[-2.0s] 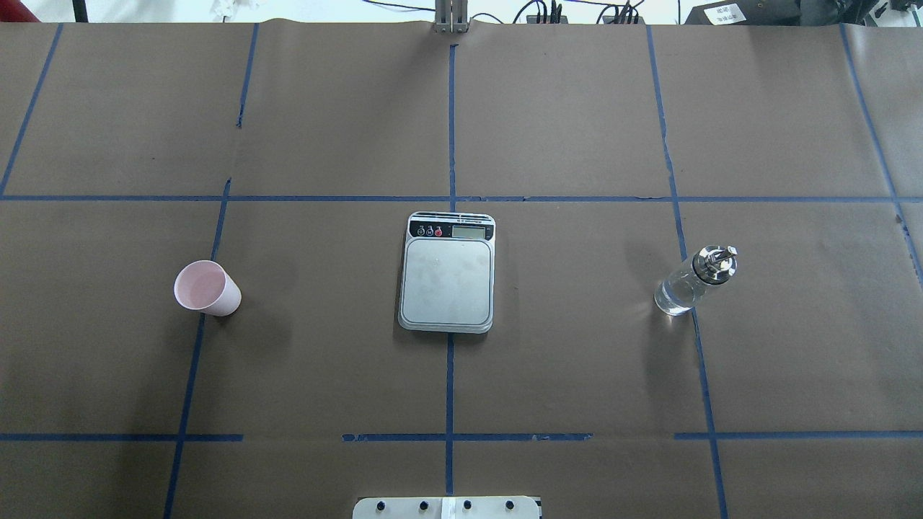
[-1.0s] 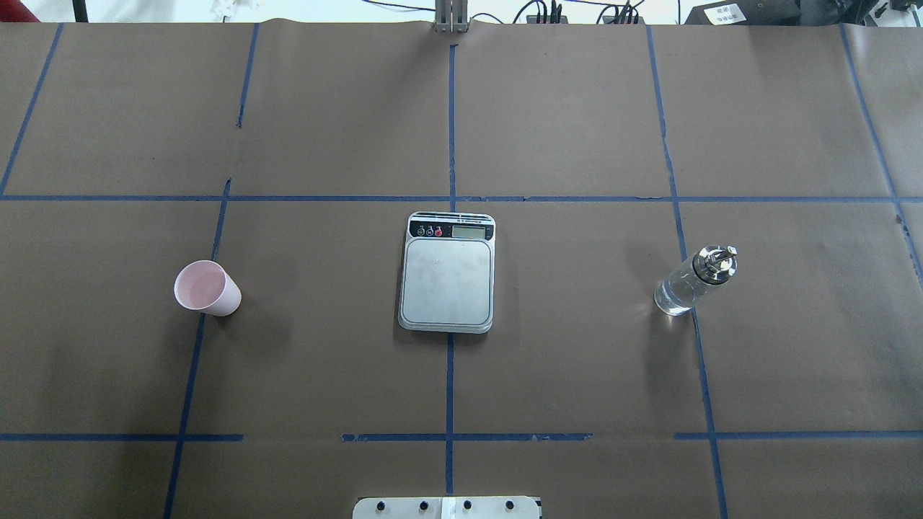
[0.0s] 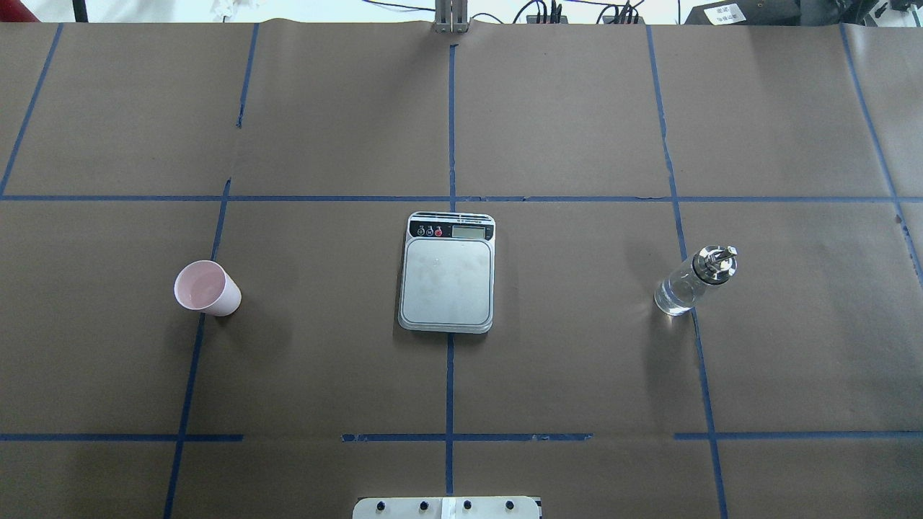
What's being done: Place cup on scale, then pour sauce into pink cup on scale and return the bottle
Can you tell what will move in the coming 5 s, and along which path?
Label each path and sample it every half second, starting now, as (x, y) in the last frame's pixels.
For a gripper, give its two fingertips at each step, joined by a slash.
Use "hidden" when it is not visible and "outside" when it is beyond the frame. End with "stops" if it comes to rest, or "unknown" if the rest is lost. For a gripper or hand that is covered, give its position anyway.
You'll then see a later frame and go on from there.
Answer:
pink cup: (208, 288) (208, 288) (208, 288) (208, 288) (218, 286) (240, 282) (313, 259) (430, 253) (451, 265) stops
robot's left gripper: outside (15, 142)/(61, 164) (118, 243)/(168, 250) (159, 288)/(193, 290) (174, 292)/(188, 292) (196, 286)/(197, 287) (292, 256)/(293, 256) (410, 245)/(411, 244) (430, 257)/(432, 257) (425, 262)/(435, 261) (377, 264)/(420, 265)

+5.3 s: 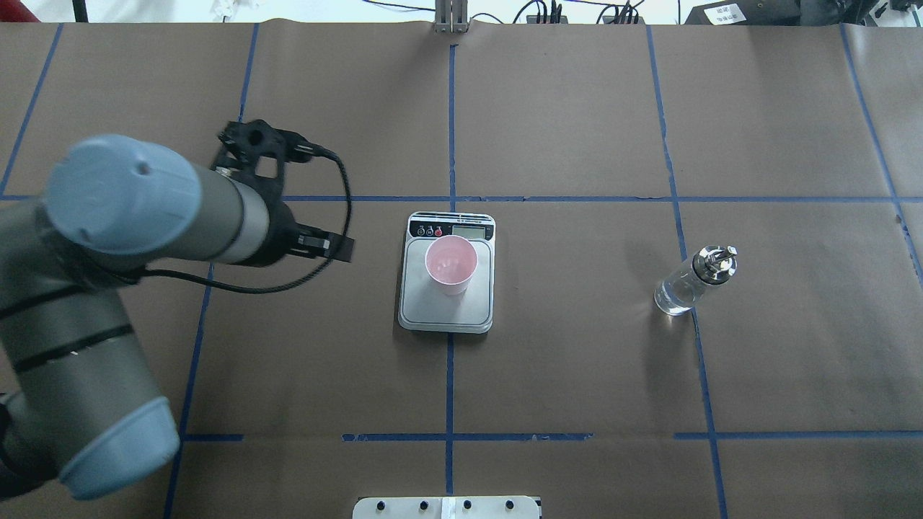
clear glass bottle with metal spout: (694, 281) (694, 281) (694, 281) (694, 281) (694, 281) (694, 281) (694, 281) (694, 281) (691, 271) (700, 274) (708, 266)
robot's left gripper: (280, 236)/(343, 249) (35, 120)/(98, 154) outside outside outside outside stops
robot's right gripper: outside (864, 169)/(914, 169) (784, 212)/(841, 216) (737, 283)/(800, 280) (694, 333)/(754, 326) (669, 336)/(724, 326) (667, 320)/(721, 306) (669, 288)/(723, 273) (653, 272)/(706, 259) (663, 269)/(709, 258) (684, 263)/(721, 253)

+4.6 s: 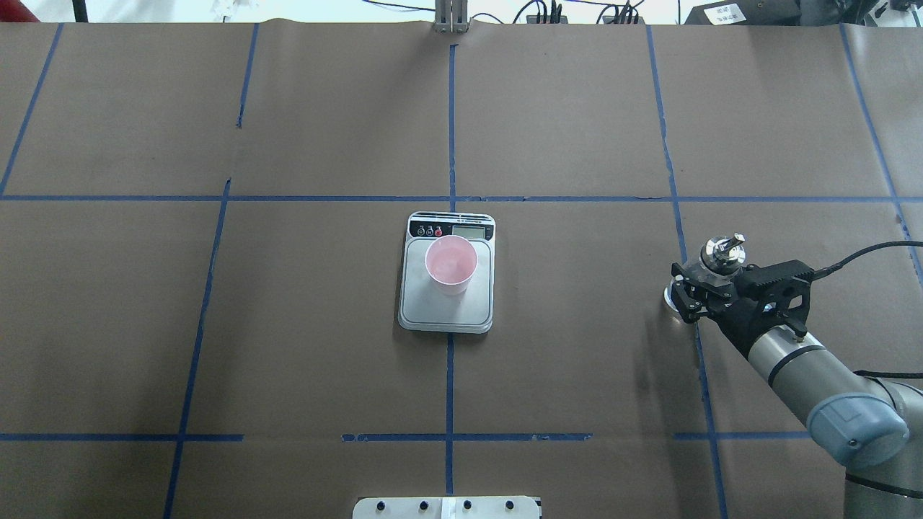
clear glass bottle with metal spout: (702, 275) (709, 263) (696, 244) (649, 212) (581, 185) (560, 192) (561, 190) (563, 184) stops
robot's right gripper: (673, 267)/(711, 258) (684, 260)/(722, 250) (679, 235)/(718, 221) (657, 206)/(696, 187) (567, 187)/(598, 161) (544, 196)/(561, 168) (552, 192)/(556, 164) (559, 182)/(553, 155) (559, 181)/(546, 158) stops

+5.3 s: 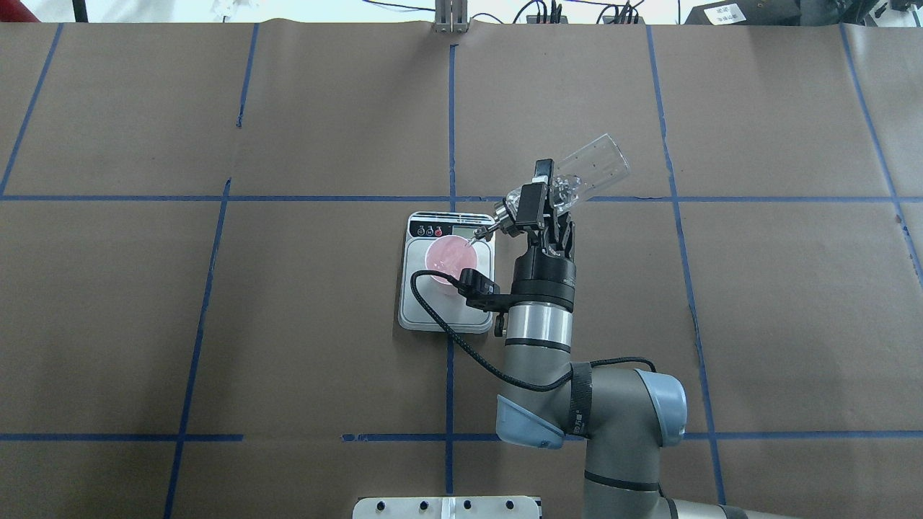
clear glass bottle with metal spout: (564, 182) (562, 180) (562, 180) (562, 180) (562, 179) (558, 179) (548, 189) (537, 201) (551, 210) (616, 209) (683, 212)
robot's right gripper: (560, 184)/(546, 162) (560, 182)/(544, 161) (560, 182)/(544, 161) (560, 182)/(545, 161) (559, 181)/(544, 159) (553, 181)/(545, 156) (535, 188)/(543, 160) (516, 192)/(553, 170) (520, 194)/(562, 179) (584, 207)/(624, 195) (657, 207)/(695, 200)

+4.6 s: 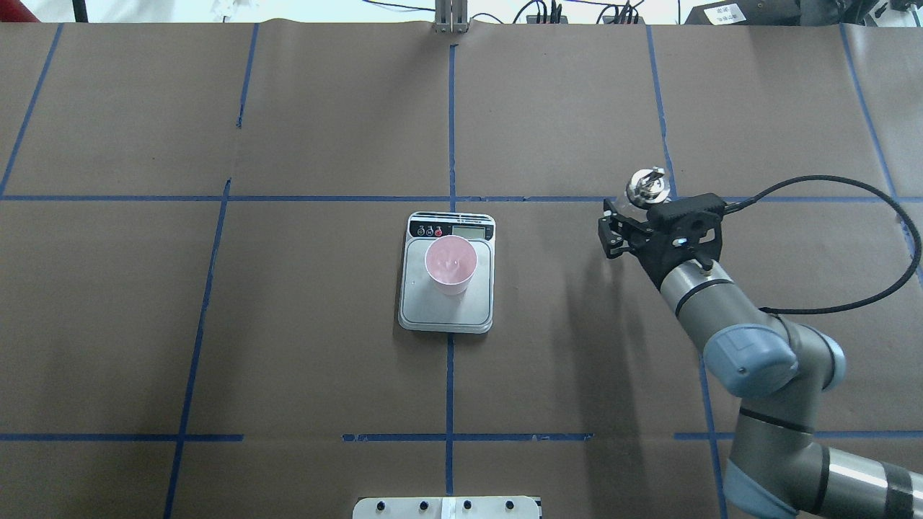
clear glass bottle with metal spout: (635, 208) (689, 213) (696, 220) (693, 228) (690, 236) (687, 243) (685, 249) stops
robot's right gripper: (604, 204)/(642, 194) (665, 209)/(704, 202) (670, 215)/(708, 210) (661, 229)/(699, 224) (661, 233)/(698, 229) (662, 233)/(700, 229) (656, 240)/(707, 234) (651, 254)/(705, 246) (660, 281)/(714, 271) (735, 298)/(792, 282) (836, 256)/(892, 233)

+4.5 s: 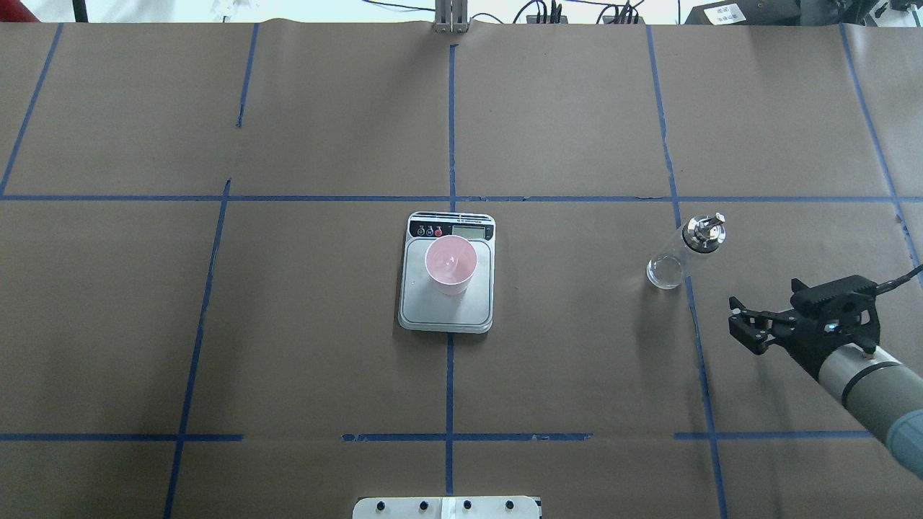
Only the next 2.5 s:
robot's right gripper: (734, 298)/(791, 282) (834, 257)/(891, 234) outside outside outside outside

